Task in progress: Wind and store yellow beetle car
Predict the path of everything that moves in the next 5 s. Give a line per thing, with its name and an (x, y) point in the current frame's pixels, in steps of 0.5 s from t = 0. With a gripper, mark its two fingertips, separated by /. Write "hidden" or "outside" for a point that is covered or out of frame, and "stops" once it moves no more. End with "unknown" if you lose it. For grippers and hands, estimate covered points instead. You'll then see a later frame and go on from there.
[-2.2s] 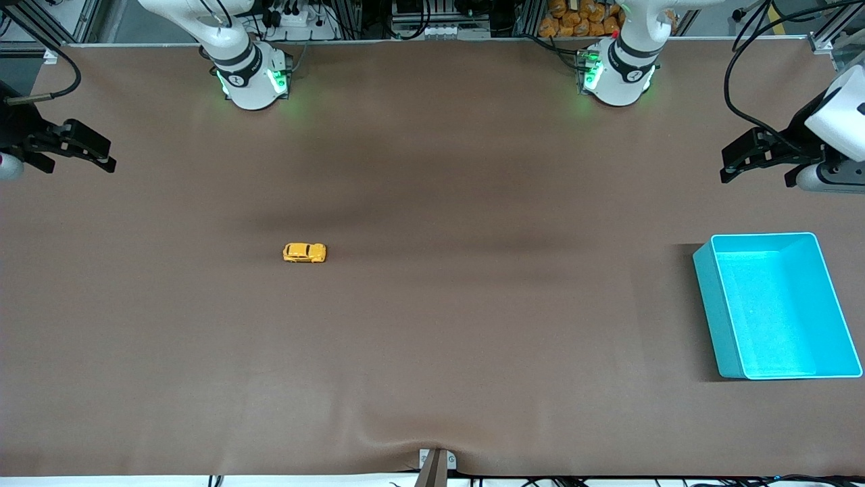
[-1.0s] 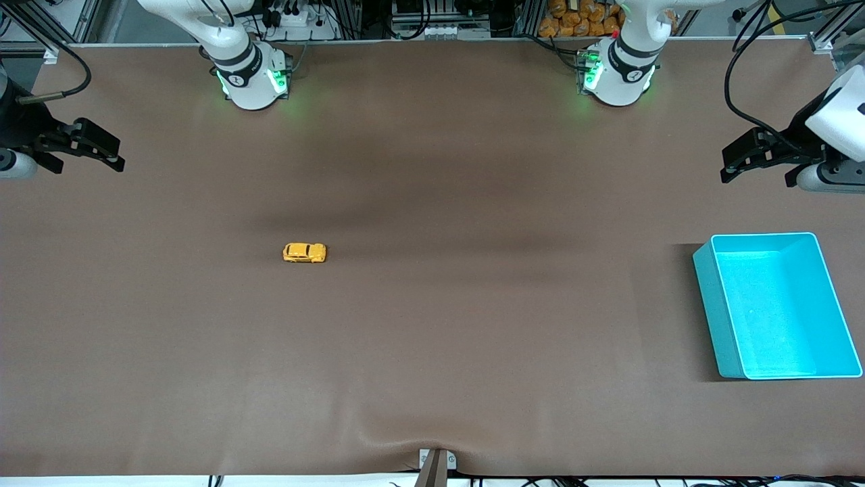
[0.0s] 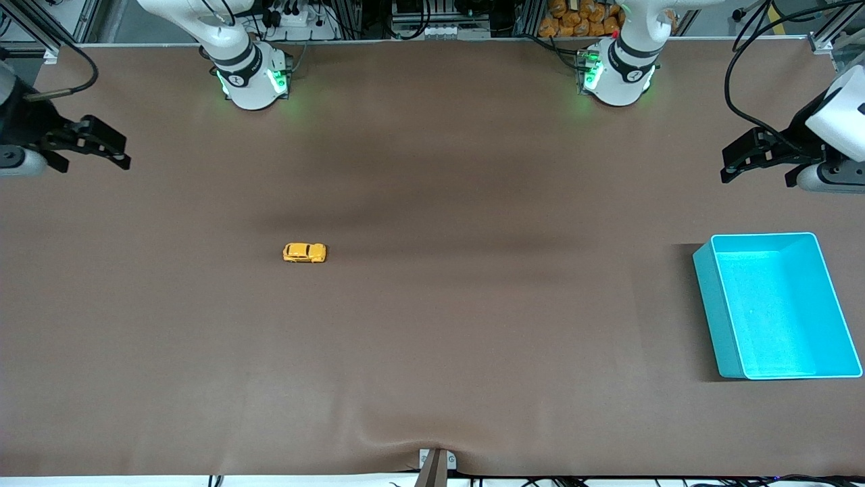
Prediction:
robot's left gripper: (726, 178)/(784, 181) (726, 178)/(785, 181) (727, 178)/(786, 181) (734, 179)/(793, 181) (734, 181)/(792, 183) (738, 184)/(796, 185) (735, 187)/(792, 188) (729, 189)/(786, 191) stops
robot's right gripper: (69, 167)/(126, 164) (156, 174)/(210, 161) (234, 203)/(282, 184) (271, 228)/(306, 200) (288, 241)/(307, 206) (293, 257)/(299, 224) (303, 258)/(306, 233) (304, 260)/(306, 237) (304, 260)/(306, 240) (301, 260)/(302, 245) (288, 260)/(290, 245)

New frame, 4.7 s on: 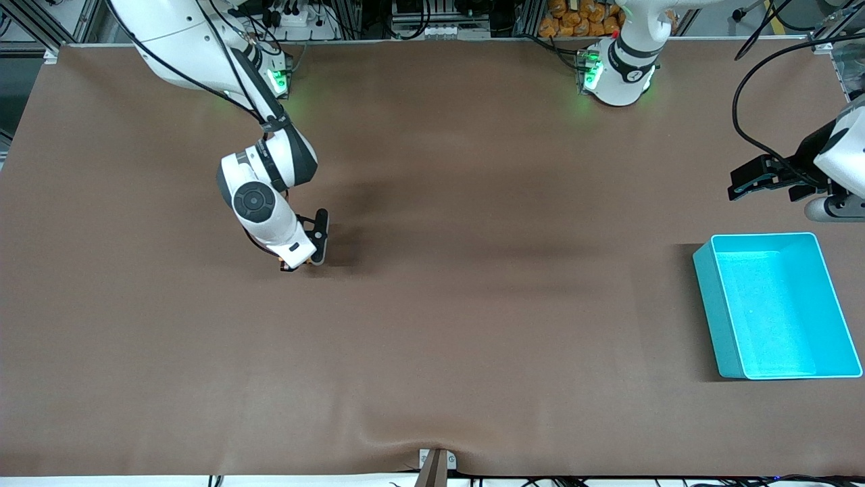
yellow toy beetle car: (299, 256) hidden hidden hidden hidden hidden (225, 257) (320, 259) (489, 258) (636, 247) (669, 243)
robot's left gripper: (733, 195)/(788, 196) (732, 195)/(787, 196) (730, 196)/(785, 197) (729, 197)/(784, 197) (728, 196)/(784, 197) (727, 197)/(782, 198) (724, 199)/(779, 200) (748, 212)/(800, 208) (768, 234)/(815, 224) (761, 256)/(797, 232) (742, 259)/(768, 227)
robot's right gripper: (297, 260)/(299, 245) (282, 260)/(285, 245) (266, 260)/(270, 245) (244, 258)/(248, 244) (231, 258)/(235, 243) (220, 258)/(224, 243) (204, 265)/(210, 244) (159, 258)/(169, 221) (127, 248)/(136, 210) (117, 244)/(127, 207) (101, 250)/(113, 212)

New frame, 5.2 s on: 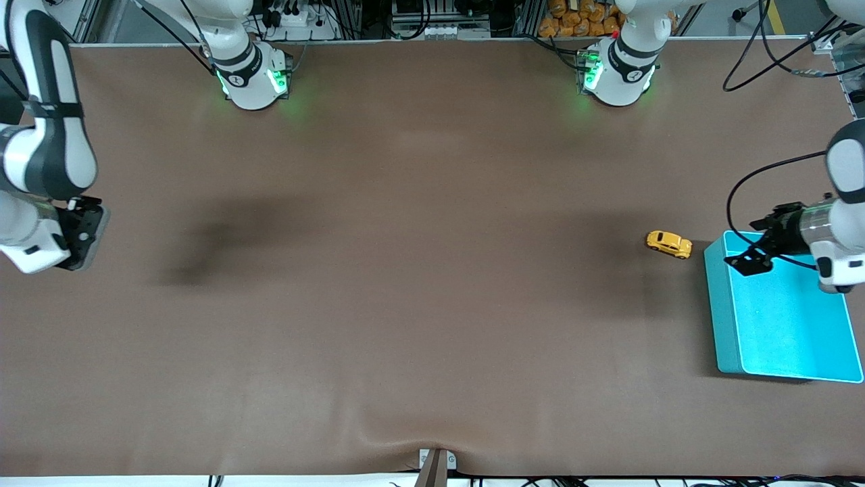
yellow toy beetle car: (669, 243) (669, 243) (669, 243) (669, 243) (669, 243) (668, 246) (677, 255) (705, 262) (735, 273) (774, 284) (796, 289)
robot's left gripper: (729, 261)/(752, 228) (712, 253)/(727, 219) (693, 253)/(705, 220) (678, 257)/(688, 226) (672, 259)/(681, 229) (668, 255)/(674, 237) (666, 262)/(672, 247) (698, 270)/(704, 254) (730, 281)/(741, 268) (782, 289)/(798, 280) (787, 293)/(805, 289)
robot's right gripper: (87, 256)/(102, 217) (46, 256)/(75, 215) outside/(36, 207) outside/(16, 205) outside/(29, 201) outside/(47, 203) outside/(42, 187) (18, 196)/(76, 193) (24, 183)/(79, 180) (26, 182)/(81, 179) (19, 176)/(75, 173)

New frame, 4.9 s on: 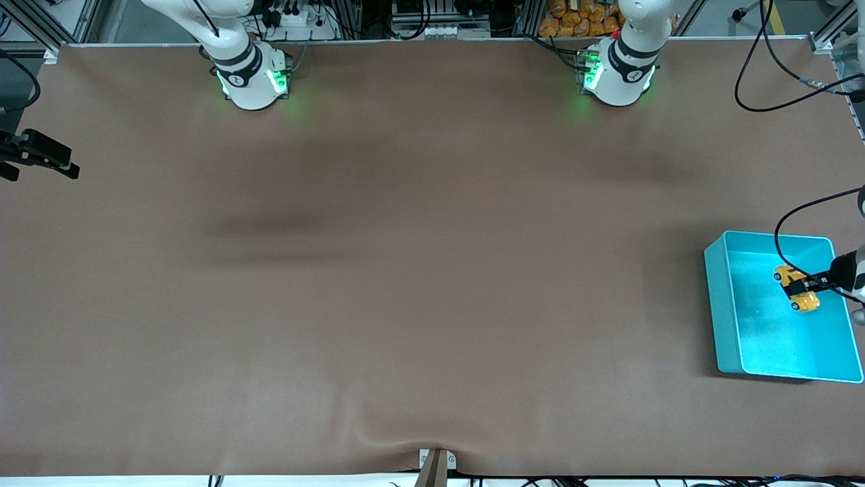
yellow toy beetle car: (797, 288) (787, 293) (770, 297) stops
robot's left gripper: (788, 292)/(806, 288) (777, 296)/(797, 296) (762, 298)/(780, 298) (759, 302)/(786, 303) (784, 315)/(829, 315) (770, 302)/(818, 300) (760, 249)/(815, 247) (737, 198)/(796, 196) (717, 156)/(776, 155) (716, 144)/(776, 144) (715, 144)/(775, 144)
robot's right gripper: (19, 176)/(75, 174) (17, 179)/(74, 176) (22, 174)/(78, 172) (18, 170)/(75, 168) (11, 167)/(70, 165) (7, 167)/(67, 164) outside/(61, 164) stops

